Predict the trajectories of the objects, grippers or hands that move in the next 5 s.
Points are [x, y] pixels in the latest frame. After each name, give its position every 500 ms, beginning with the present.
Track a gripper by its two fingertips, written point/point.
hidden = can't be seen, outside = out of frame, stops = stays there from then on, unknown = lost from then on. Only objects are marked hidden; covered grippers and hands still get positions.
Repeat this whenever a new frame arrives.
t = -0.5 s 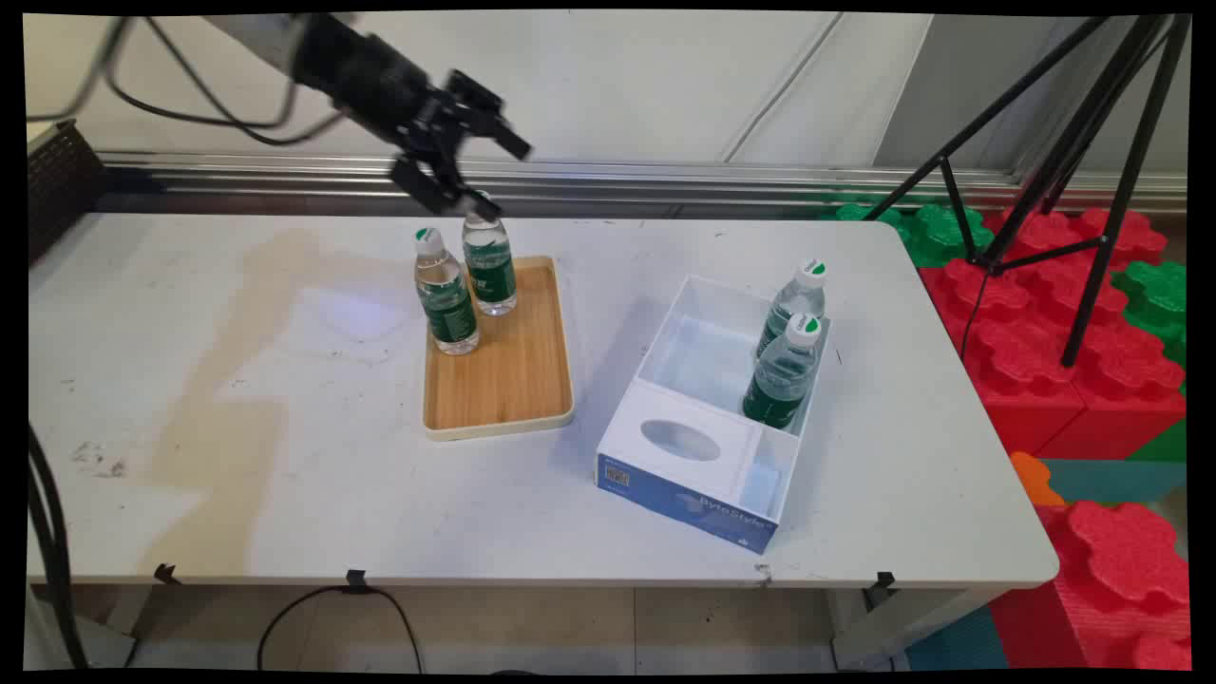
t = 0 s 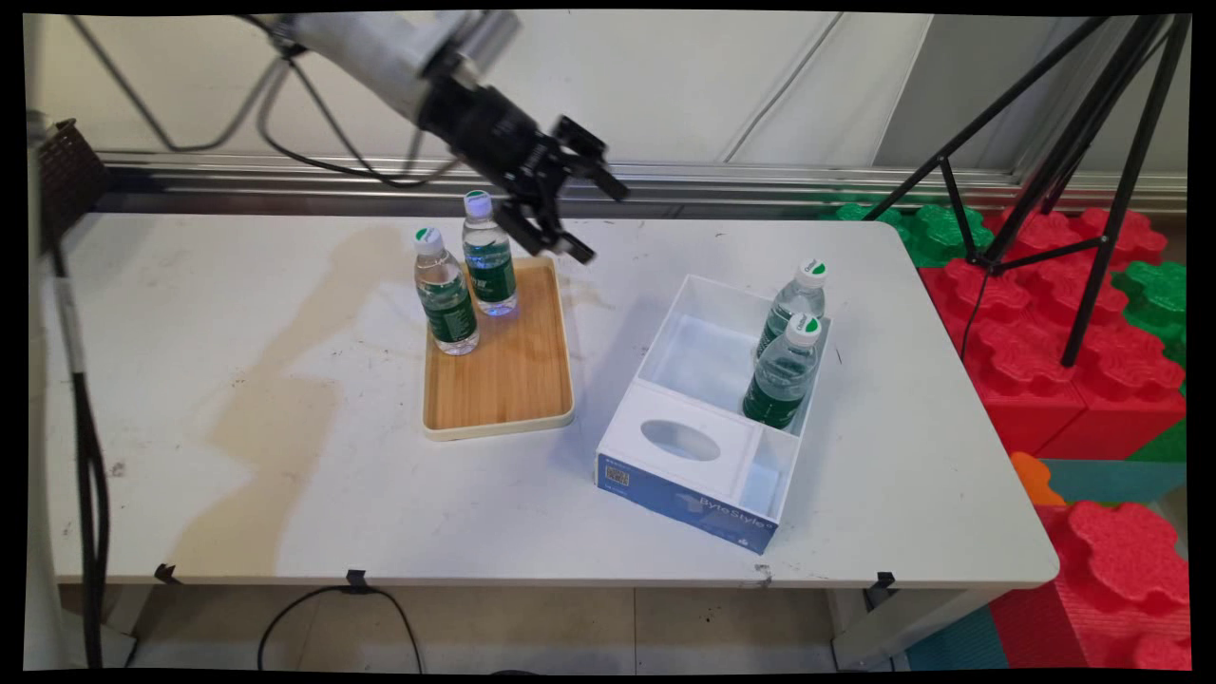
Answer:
water bottle with green label: [787, 325] [787, 325] [787, 325] [787, 325] [788, 326] [790, 327] [790, 327] [792, 326] [798, 322] [798, 306] [795, 265]
black two-finger gripper: [589, 258]/[623, 196] [650, 282]/[686, 223] [712, 305]/[748, 251] [744, 324]/[780, 272] [760, 336]/[792, 280] [772, 339]/[799, 282] [778, 337]/[808, 285] [788, 335]/[817, 290] [800, 326]/[821, 292] [800, 314]/[819, 279] [800, 280]/[816, 242]

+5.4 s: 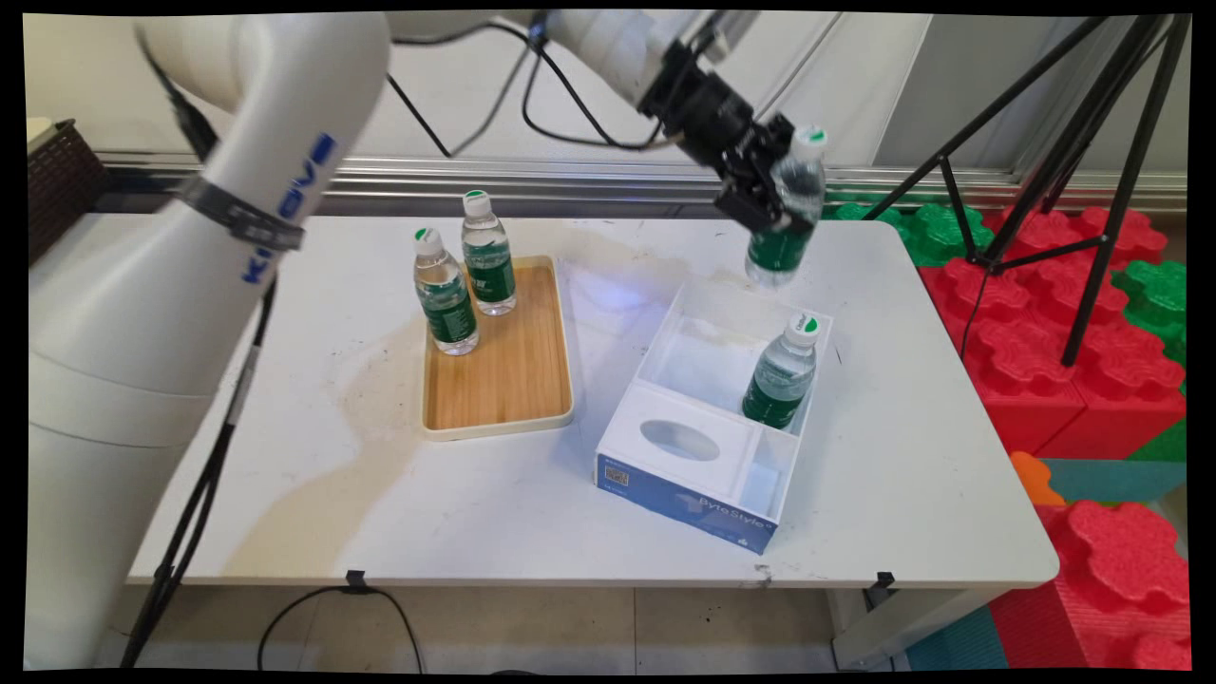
water bottle with green label: [787, 211] [758, 138] [685, 132] [608, 132] [540, 139] [529, 197] [519, 256] [505, 301] [487, 324] [476, 336] [473, 344]
black two-finger gripper: [798, 228]/[811, 192] [780, 153]/[790, 117] [711, 145]/[715, 110] [639, 142]/[636, 107] [574, 147]/[567, 112] [562, 206]/[555, 172] [550, 265]/[544, 232] [535, 311]/[529, 278] [515, 333]/[511, 301] [502, 346]/[500, 313] [497, 355]/[496, 321]

